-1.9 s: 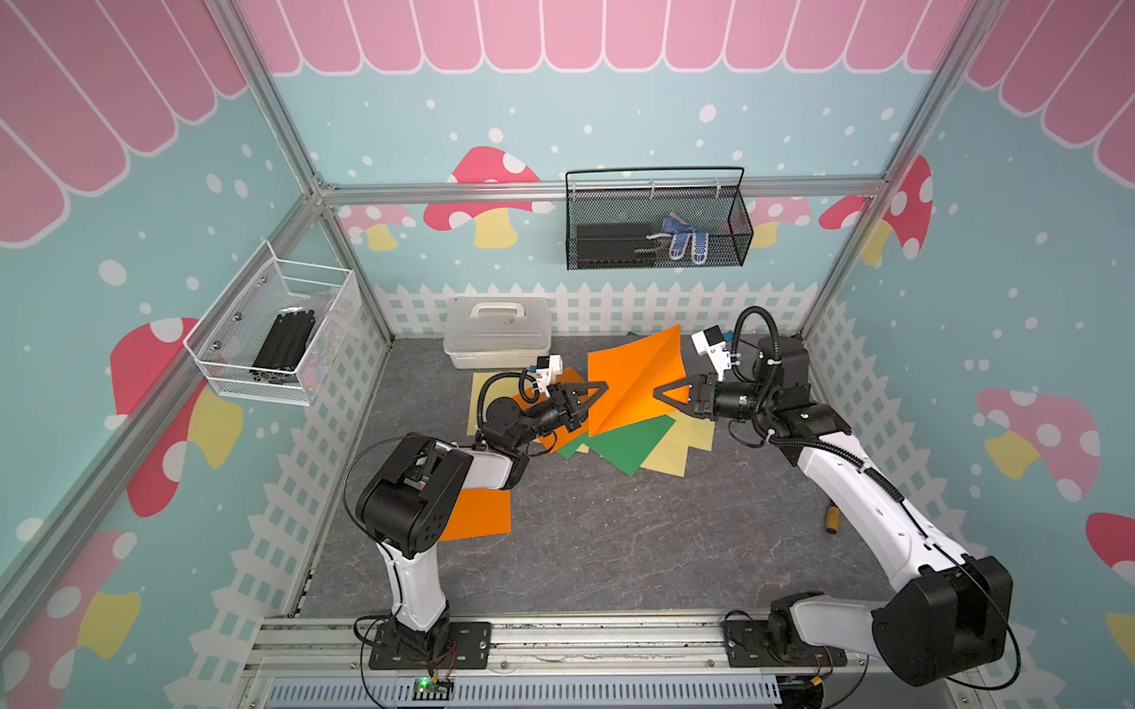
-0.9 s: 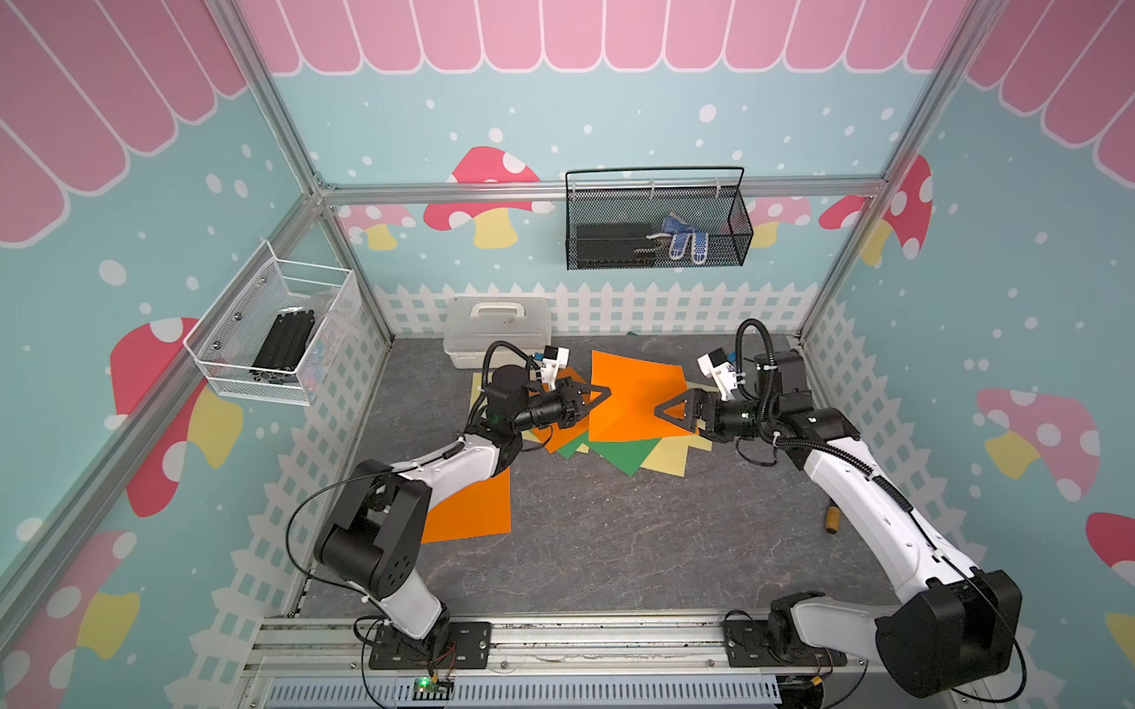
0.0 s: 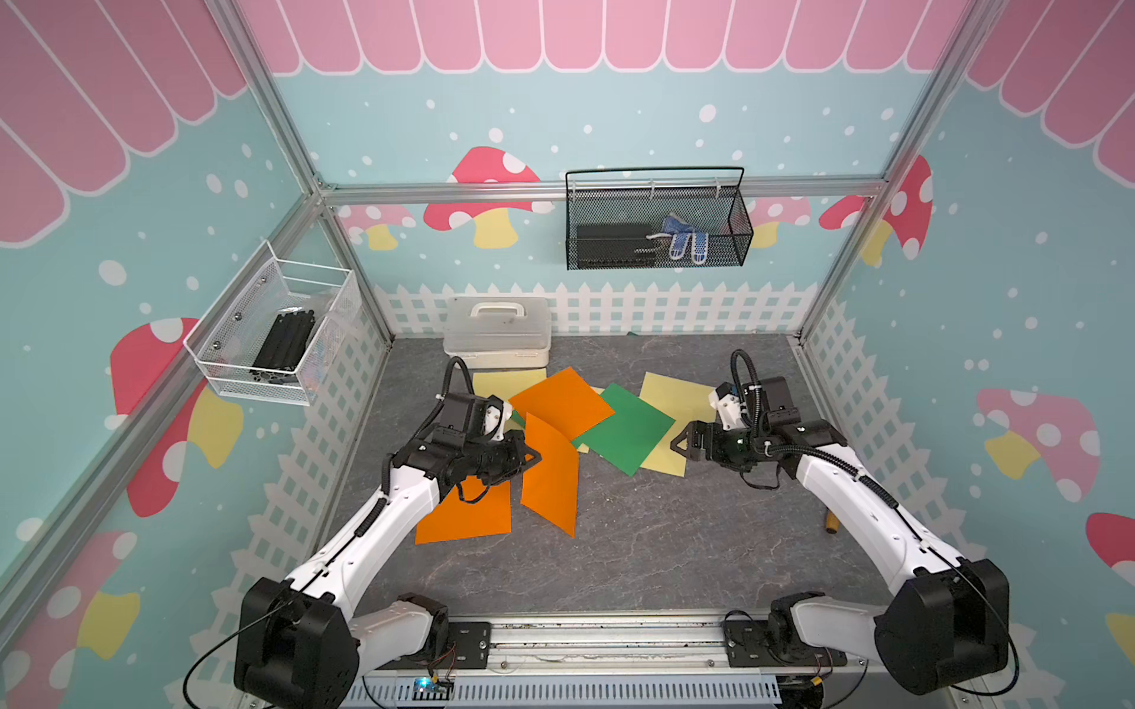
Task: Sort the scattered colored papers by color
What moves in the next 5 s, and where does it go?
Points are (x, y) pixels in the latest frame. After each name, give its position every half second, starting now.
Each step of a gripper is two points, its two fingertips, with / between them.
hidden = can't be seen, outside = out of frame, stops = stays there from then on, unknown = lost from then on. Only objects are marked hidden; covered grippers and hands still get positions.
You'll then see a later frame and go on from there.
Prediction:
orange paper sheet: (550, 473) (525, 502) (500, 486) (482, 492) (473, 493) stops
robot's left gripper: (538, 459)/(539, 458) (501, 488)/(502, 488) (481, 469)/(482, 468) (466, 472)/(467, 472) (461, 469)/(461, 468) (456, 466)/(457, 465) (453, 469)/(454, 469) (449, 475)/(450, 474) (437, 481)/(448, 474) (427, 483)/(439, 476) (419, 485)/(433, 476)
robot's right gripper: (673, 445)/(708, 454) (669, 447)/(703, 456) (669, 446)/(703, 454) (667, 446)/(700, 454) (665, 447)/(697, 456) (663, 448)/(696, 457) (663, 448)/(695, 456) (663, 447)/(695, 455) (662, 446)/(695, 454) (662, 446)/(695, 454) (656, 447)/(683, 455)

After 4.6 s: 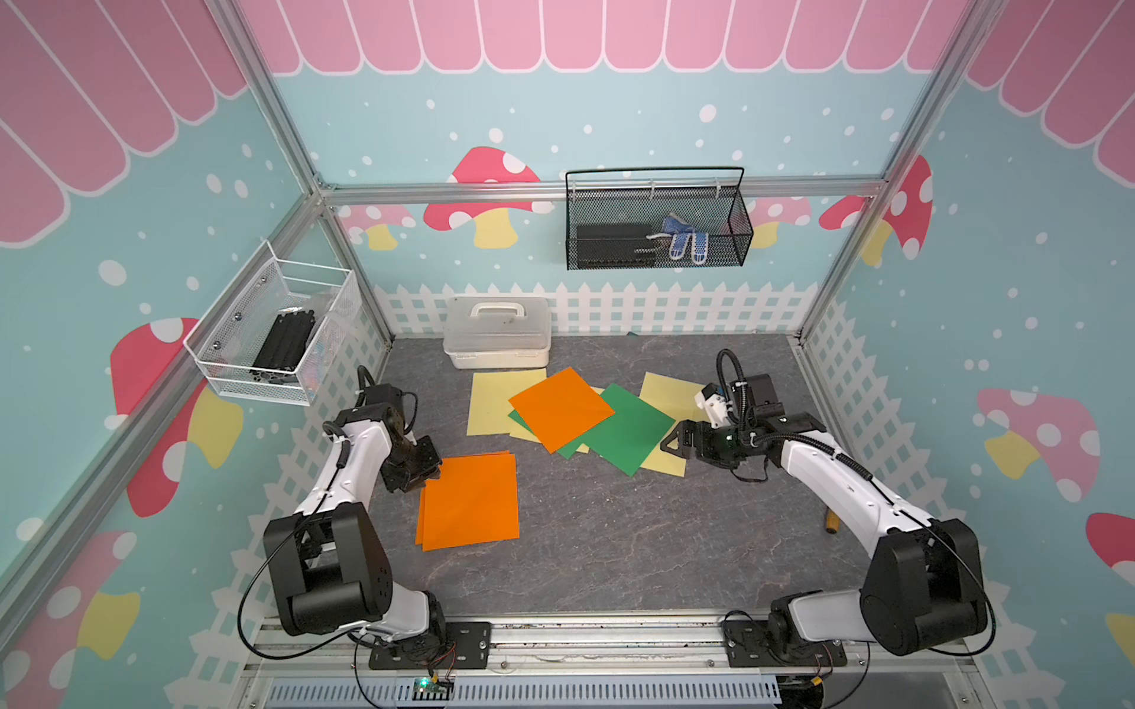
robot's left gripper: (424, 483)/(437, 476) (420, 484)/(434, 475) (445, 463)/(458, 452) (491, 433)/(503, 423) (538, 389)/(549, 381) (546, 395)/(556, 386) (548, 401)/(558, 392) stops
robot's right gripper: (662, 446)/(695, 454) (646, 453)/(670, 459) (592, 448)/(615, 449) (575, 417)/(596, 427) (576, 415)/(594, 432) (584, 411)/(599, 431) (582, 406)/(595, 426) (582, 403)/(593, 422) (578, 396)/(587, 410) (566, 404)/(574, 415) (569, 416)/(570, 417)

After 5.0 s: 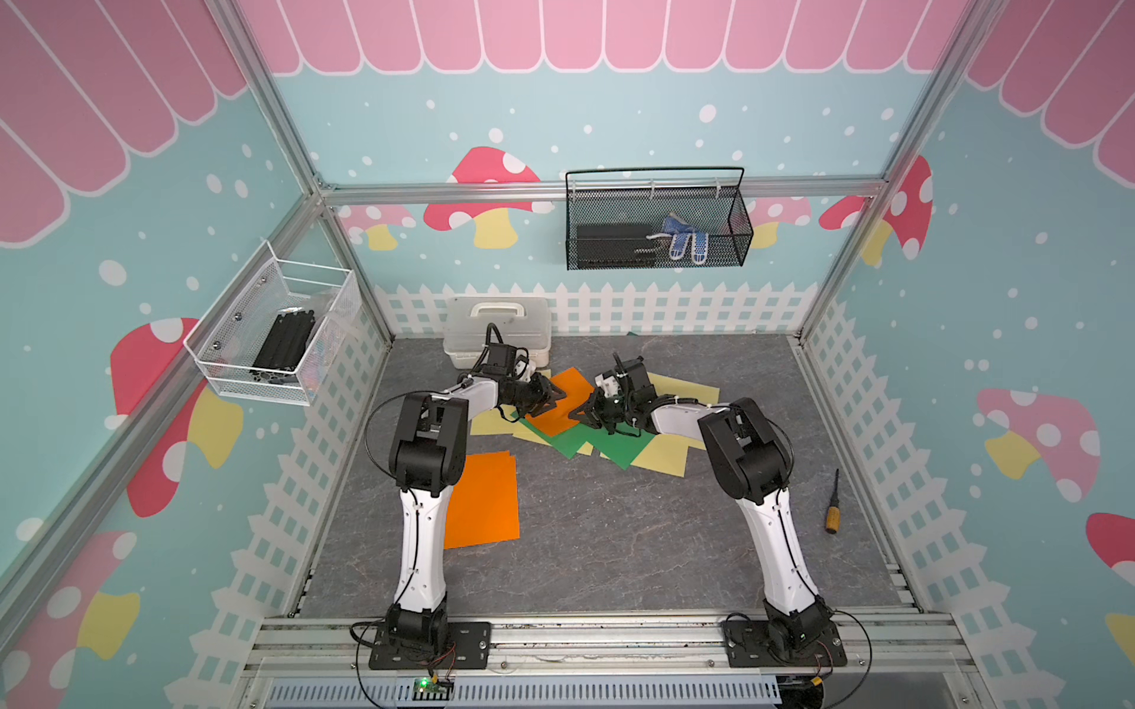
orange paper sheet: (562, 401) (576, 406) (599, 422) (599, 419) (598, 418) (596, 414) (602, 405) (606, 404) (606, 404) (600, 393) (594, 382)
robot's left gripper: (556, 404)/(565, 395) (547, 383)/(555, 375) (544, 367)/(544, 362) (556, 369)/(555, 366) (562, 371)/(561, 368) (571, 377)/(570, 375) (571, 393)/(571, 391) (577, 402)/(577, 401) (577, 399)/(578, 399) (577, 398)/(577, 398) (566, 379)/(565, 379)
robot's right gripper: (569, 415)/(570, 415) (597, 417)/(598, 417) (627, 435)/(627, 434) (628, 434)/(629, 434) (626, 432)/(627, 432) (624, 426)/(625, 426) (630, 416)/(630, 416) (633, 416)/(633, 415) (635, 422)/(635, 422) (629, 420)/(644, 417) (625, 422)/(639, 424)

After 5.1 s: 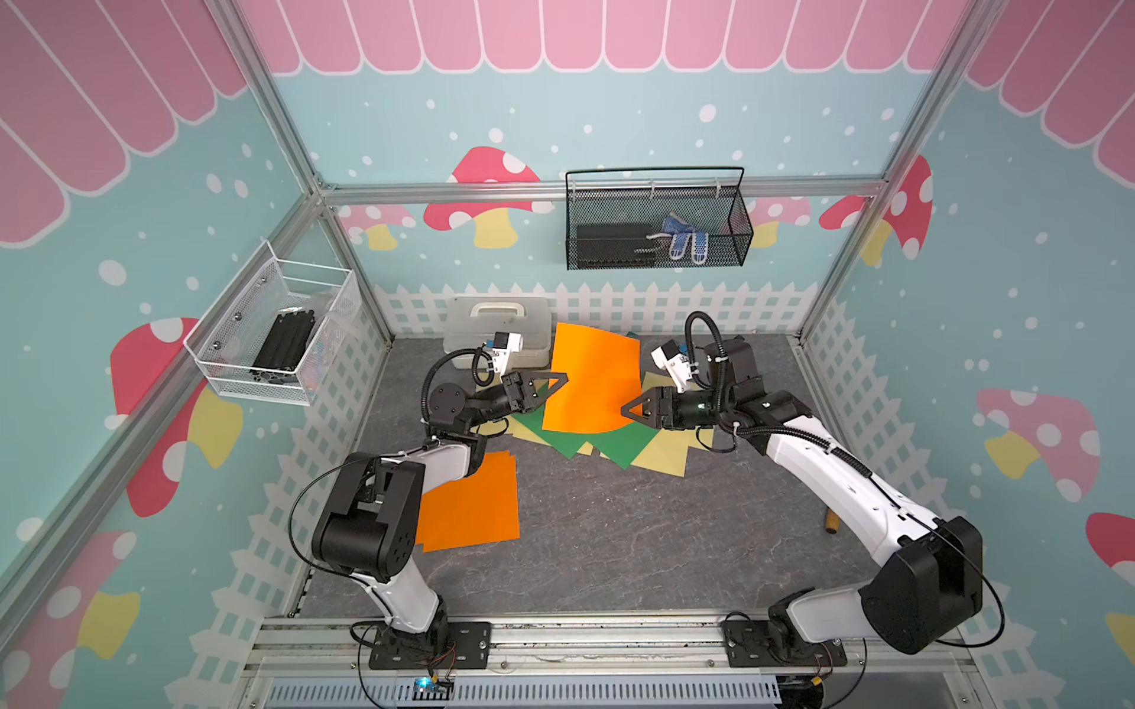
orange paper sheet: (592, 379) (579, 373) (571, 361) (572, 356) (571, 352) (571, 353) (572, 362) (569, 375) (568, 387) (567, 400) (553, 412)
robot's left gripper: (566, 379)/(566, 379) (562, 366)/(561, 366) (551, 349)/(551, 349) (548, 346)/(548, 346) (546, 344)/(545, 344) (547, 344)/(547, 344) (545, 355)/(545, 355) (530, 368)/(532, 368) (524, 372)/(529, 372) (479, 376)/(491, 374) (460, 380)/(474, 377)
robot's right gripper: (623, 409)/(636, 411) (637, 386)/(647, 391) (641, 352)/(637, 360) (633, 343)/(625, 350) (622, 349)/(613, 355) (610, 349)/(605, 352) (606, 358)/(606, 358) (611, 364)/(611, 364) (612, 379)/(612, 379) (605, 397)/(605, 397) (547, 390)/(547, 391)

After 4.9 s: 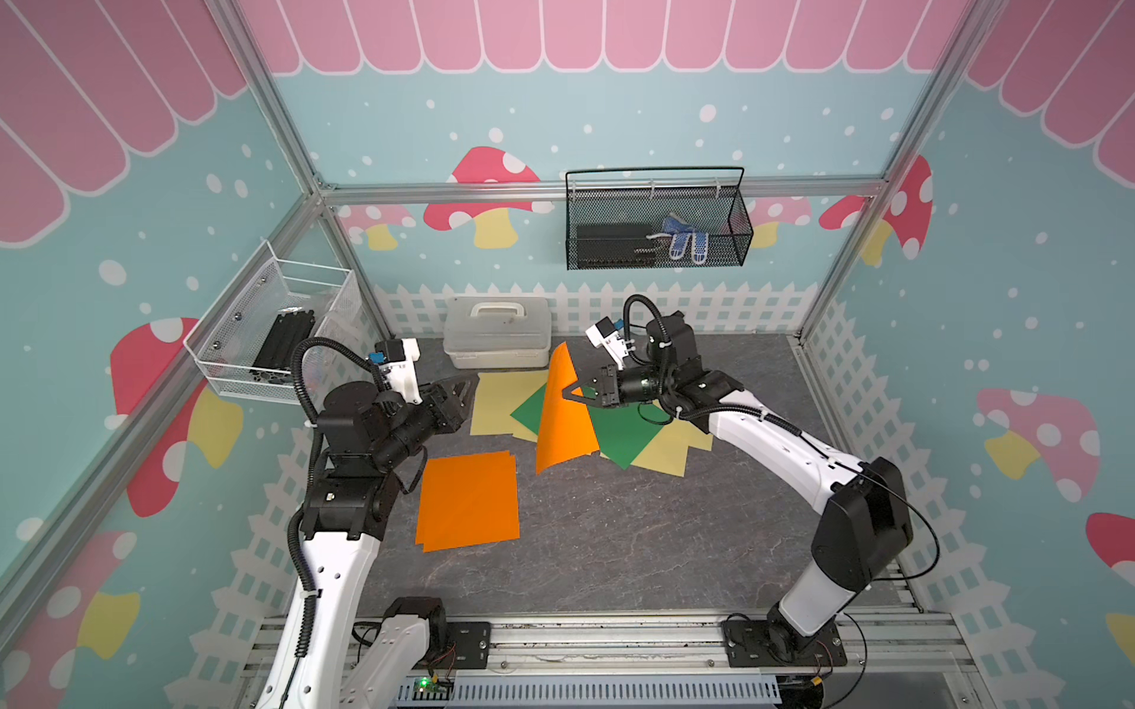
orange paper sheet: (566, 409) (503, 424) (462, 446) (465, 476) (466, 482) (466, 486) (468, 490) stops
robot's left gripper: (463, 379)/(477, 377) (452, 383)/(465, 381) (449, 390)/(463, 387) (452, 395)/(465, 392) (454, 398)/(467, 395) stops
robot's right gripper: (562, 393)/(563, 393) (489, 398)/(489, 398) (476, 420)/(476, 420) (485, 453)/(485, 454) (490, 465)/(490, 465) (492, 465)/(493, 465) (497, 471)/(498, 474) (495, 476)/(497, 479) (493, 476)/(495, 481) (504, 484)/(508, 488) (508, 480)/(514, 483)

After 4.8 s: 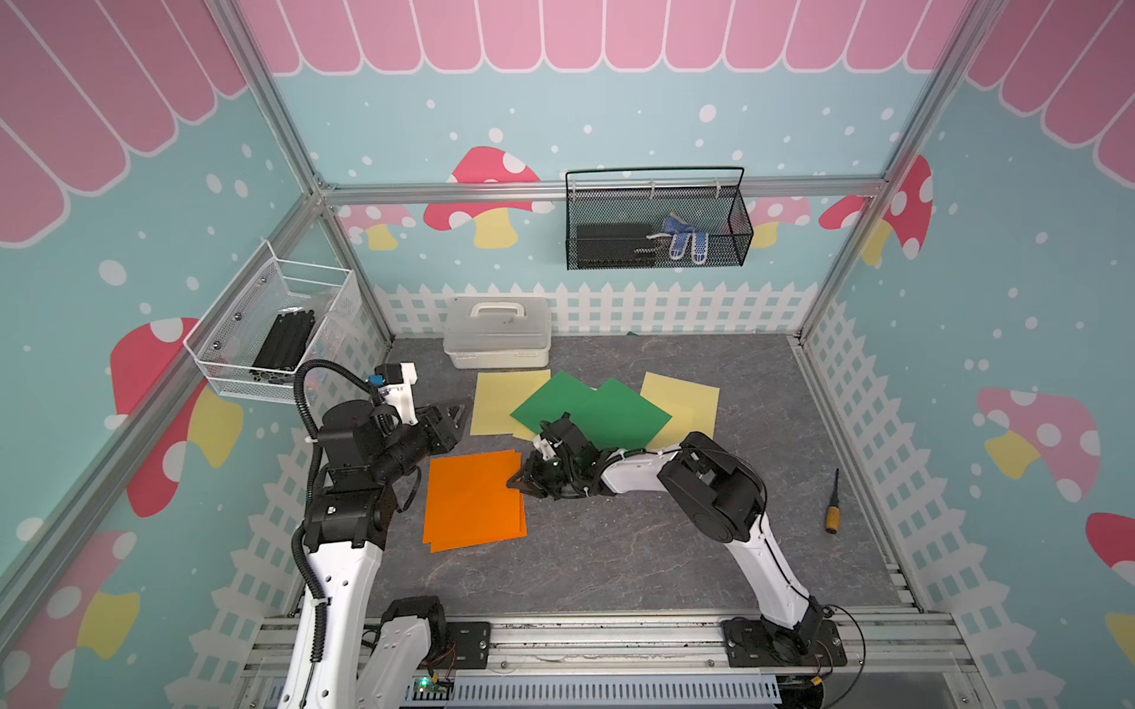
robot's left gripper: (457, 404)/(471, 401) (458, 405)/(471, 402) (458, 405)/(471, 402) (455, 406)/(473, 401) (455, 407)/(474, 402) (455, 408)/(477, 402) (480, 419)/(504, 416) (522, 391)/(550, 388) (551, 383)/(575, 380) (576, 391)/(597, 387) (585, 397)/(605, 393)
robot's right gripper: (507, 483)/(512, 487) (516, 487)/(523, 489) (525, 488)/(531, 489) (520, 490)/(526, 491) (507, 492)/(513, 493) (518, 481)/(528, 482) (583, 447)/(598, 448) (634, 426)/(660, 429) (654, 420)/(672, 432) (642, 421)/(654, 436) (640, 425)/(650, 441)

